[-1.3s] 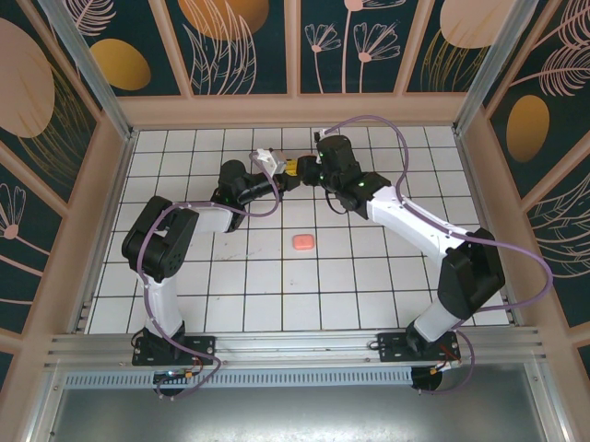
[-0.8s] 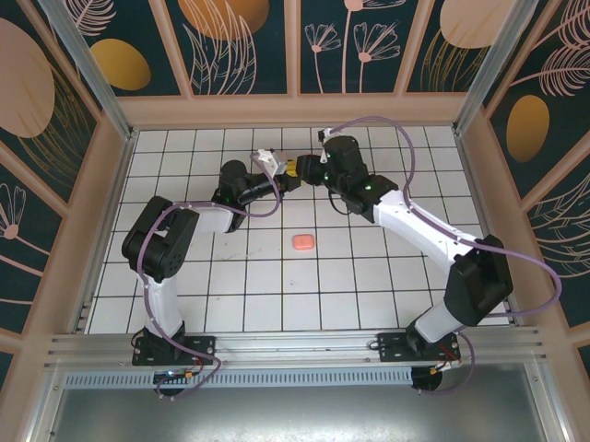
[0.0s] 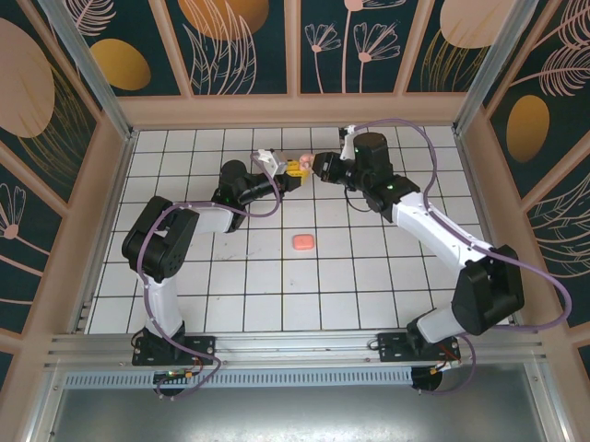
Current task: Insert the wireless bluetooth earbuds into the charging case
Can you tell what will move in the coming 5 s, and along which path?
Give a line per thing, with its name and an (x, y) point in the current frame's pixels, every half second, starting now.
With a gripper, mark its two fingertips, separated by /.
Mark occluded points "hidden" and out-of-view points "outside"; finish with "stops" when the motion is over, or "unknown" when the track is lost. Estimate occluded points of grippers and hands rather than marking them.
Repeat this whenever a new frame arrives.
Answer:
round pink charging case: (307, 162) (308, 162) (308, 162) (308, 163) (311, 166) (315, 171) (316, 171) (317, 169) (317, 168) (322, 192) (315, 209)
robot's left gripper: (304, 168)/(306, 171) (305, 168)/(306, 171) (305, 168)/(306, 170) (305, 168)/(306, 171) (307, 173)/(309, 176) (312, 174)/(313, 177) (312, 175)/(313, 178) (313, 170)/(314, 173) (313, 170)/(314, 172) (318, 197)/(320, 196) (311, 214)/(315, 213)
robot's right gripper: (314, 161)/(317, 161) (314, 168)/(315, 168) (312, 167)/(312, 167) (307, 165)/(308, 165) (314, 156)/(323, 158) (316, 153)/(325, 155) (313, 157)/(319, 158) (316, 164)/(321, 165) (342, 157)/(350, 161) (354, 164)/(363, 171) (352, 170)/(361, 178)

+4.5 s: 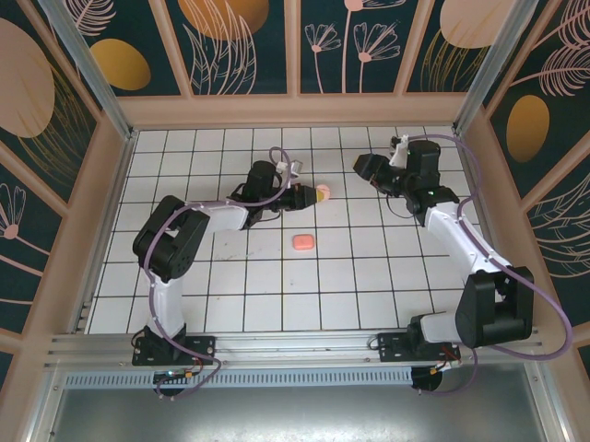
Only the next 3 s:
round pink charging case: (322, 192) (315, 209) (314, 211) stops
robot's left gripper: (318, 196)/(320, 196) (311, 214)/(315, 213) (306, 217)/(315, 215) (258, 194)/(283, 188) (169, 197)/(200, 187) (149, 212)/(182, 202) (150, 208)/(182, 199)
robot's right gripper: (354, 164)/(363, 171) (352, 170)/(361, 178) (352, 173)/(362, 180) (364, 173)/(389, 186) (399, 196)/(427, 207) (397, 195)/(427, 201) (396, 201)/(426, 205)

